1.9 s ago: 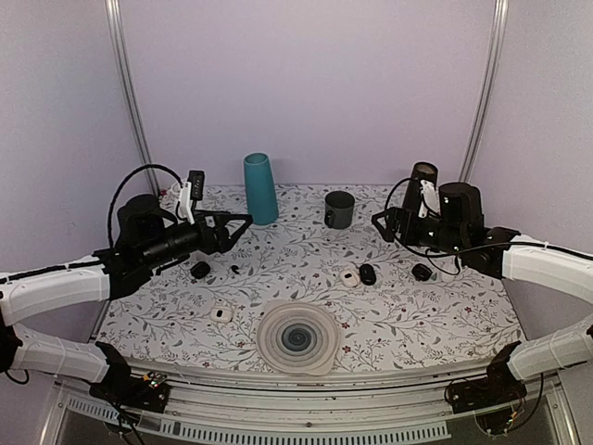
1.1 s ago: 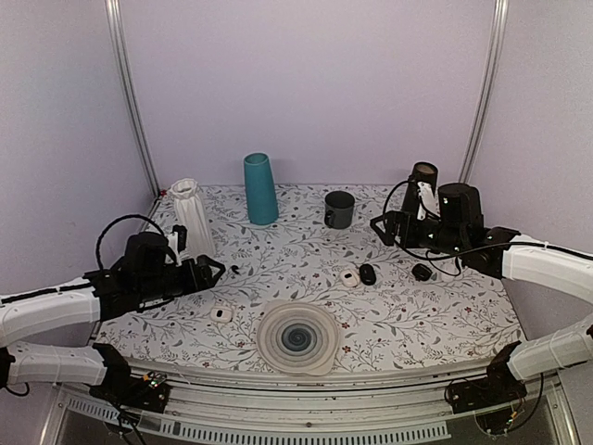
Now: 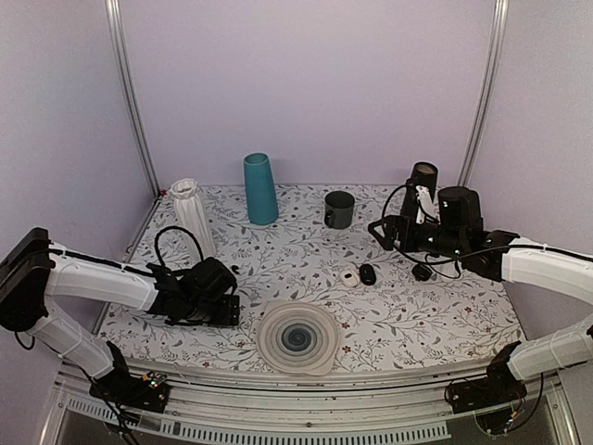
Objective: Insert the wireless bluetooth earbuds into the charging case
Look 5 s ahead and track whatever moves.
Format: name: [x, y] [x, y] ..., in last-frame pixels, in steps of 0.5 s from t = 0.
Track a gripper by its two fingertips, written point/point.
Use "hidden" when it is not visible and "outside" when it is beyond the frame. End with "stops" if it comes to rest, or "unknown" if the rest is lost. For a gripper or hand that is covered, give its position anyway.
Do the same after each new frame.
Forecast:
white earbud charging case: hidden hidden hidden [264, 261] [277, 251] [289, 249] [292, 251] [293, 253] [306, 243] [314, 250] [311, 246]
robot's left gripper: [210, 311]/[239, 312] [210, 314]/[233, 316] [216, 306]/[235, 307] [241, 271]/[259, 276] [274, 241]/[291, 256] [286, 243]/[302, 260] [289, 246]/[304, 263] [287, 243]/[306, 265] [285, 239]/[306, 268] [287, 250]/[288, 262] [298, 258]/[295, 266]
robot's right gripper: [370, 227]/[397, 228] [369, 232]/[395, 233] [359, 235]/[383, 238] [323, 242]/[346, 246] [296, 239]/[315, 243] [289, 247]/[305, 250] [287, 251]/[296, 253] [287, 252]/[292, 253] [301, 240]/[305, 239] [314, 249]/[315, 245] [311, 247]/[312, 242]

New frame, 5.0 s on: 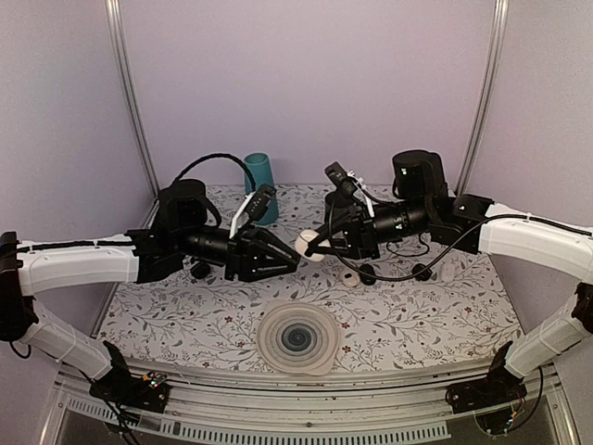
white earbud charging case: [310, 246] [307, 246] [305, 247] [303, 255] [302, 254] [299, 242] [292, 215] [297, 208] [300, 207] [301, 207] [300, 219]
robot's left gripper: [299, 258]/[295, 267] [298, 260]/[296, 268] [297, 255]/[296, 266] [297, 252]/[296, 260] [296, 254]/[295, 259] [293, 247]/[293, 250] [283, 213]/[284, 216] [290, 210]/[291, 212] [293, 209]/[294, 211] [295, 210]/[295, 212] [288, 209]/[294, 216]
robot's right gripper: [310, 246]/[311, 242] [306, 248]/[306, 243] [304, 250]/[304, 245] [302, 258]/[302, 254] [299, 257]/[299, 253] [297, 251]/[304, 237] [310, 235]/[317, 223] [304, 214]/[307, 210] [301, 216]/[303, 214] [302, 214]/[303, 213] [299, 225]/[301, 223]

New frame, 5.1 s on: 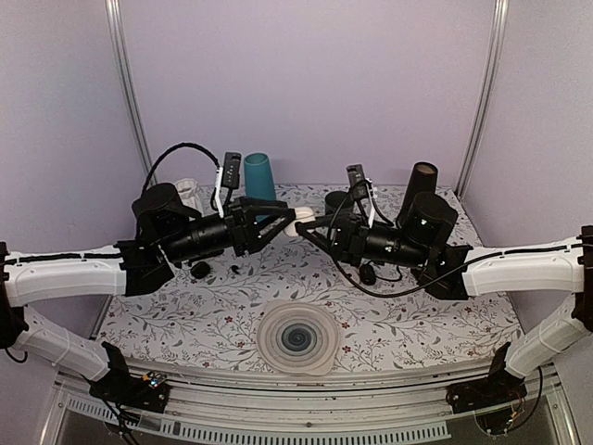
white earbud charging case: [299, 222] [298, 231] [299, 229] [299, 228] [299, 227] [305, 222] [313, 219] [318, 221] [327, 228] [336, 232] [337, 233]
robot's left gripper: [286, 205]/[294, 213] [282, 201]/[293, 212] [283, 207]/[290, 224] [287, 210]/[297, 225] [281, 202]/[292, 213] [272, 193]/[281, 205] [238, 209]/[252, 214] [207, 270]/[223, 264] [185, 302]/[199, 295] [181, 309]/[193, 303] [181, 310]/[193, 305]
robot's right gripper: [299, 228]/[300, 226] [300, 238]/[301, 235] [299, 236]/[301, 232] [299, 236]/[301, 232] [300, 238]/[302, 234] [306, 232]/[309, 227] [314, 230]/[317, 224] [318, 233]/[322, 227] [328, 240]/[331, 234] [337, 244]/[339, 238] [338, 245]/[340, 239]

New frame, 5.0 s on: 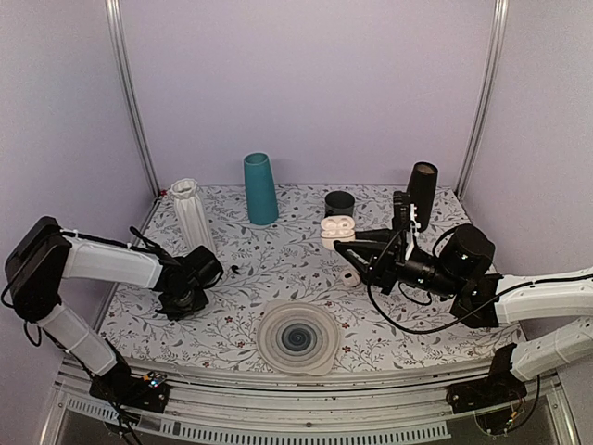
white earbud charging case: [337, 233] [337, 233] [332, 235] [325, 236] [317, 225] [308, 209] [307, 190] [303, 188] [303, 186] stops
white earbud: hidden hidden hidden hidden hidden [271, 176] [286, 176] [292, 175] stops
robot's left gripper: [182, 310]/[193, 305] [185, 308]/[192, 305] [197, 296]/[202, 294] [213, 255]/[218, 253] [241, 203]/[245, 202] [272, 167]/[275, 168] [284, 167]/[287, 169] [288, 166]/[290, 168] stops
robot's right gripper: [338, 245]/[340, 239] [337, 245]/[340, 239] [333, 250]/[336, 244] [326, 249]/[329, 244] [315, 238]/[317, 235] [310, 215]/[311, 212] [310, 197]/[309, 196] [305, 195]/[304, 194] [305, 194]/[304, 193] [306, 191]/[306, 190] [305, 189]/[306, 188]

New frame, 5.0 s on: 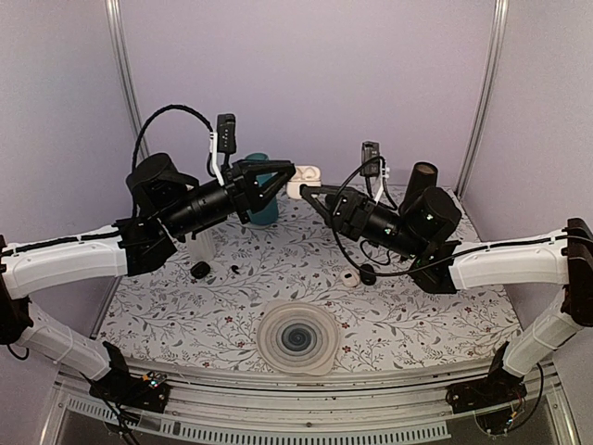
robot's left gripper: [292, 167]/[294, 170] [291, 166]/[294, 169] [290, 165]/[295, 171] [290, 166]/[298, 178] [284, 164]/[297, 177] [267, 159]/[279, 172] [271, 174]/[282, 186] [270, 172]/[282, 183] [273, 171]/[285, 181] [276, 171]/[287, 182] [279, 171]/[290, 182]

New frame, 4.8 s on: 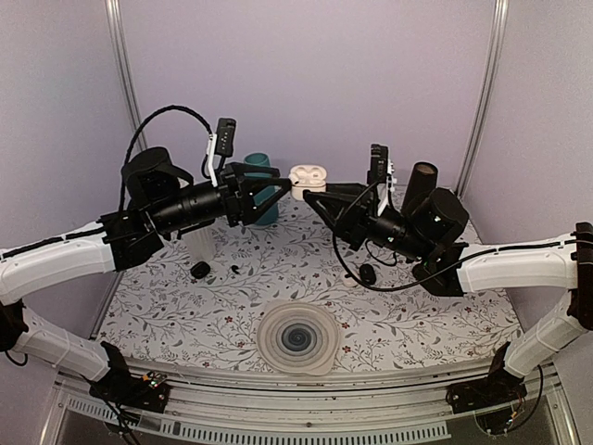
white earbud charging case: [309, 183] [305, 188] [304, 190] [303, 192] [302, 193] [302, 193] [302, 193] [303, 190] [301, 193] stops
white earbud: [296, 180] [295, 184] [293, 187] [290, 189] stops
robot's left gripper: [278, 172]/[289, 183] [281, 171]/[292, 182] [282, 169]/[293, 180] [259, 160]/[270, 171] [265, 172]/[276, 183] [269, 176]/[279, 188] [274, 178]/[284, 191] stops
robot's right gripper: [307, 195]/[310, 190] [304, 201]/[307, 195] [303, 201]/[306, 195] [303, 204]/[306, 198] [303, 206]/[305, 199] [303, 205]/[305, 199] [303, 206]/[305, 200] [303, 203]/[306, 197] [302, 202]/[305, 196] [299, 207]/[302, 201] [297, 206]/[301, 200]

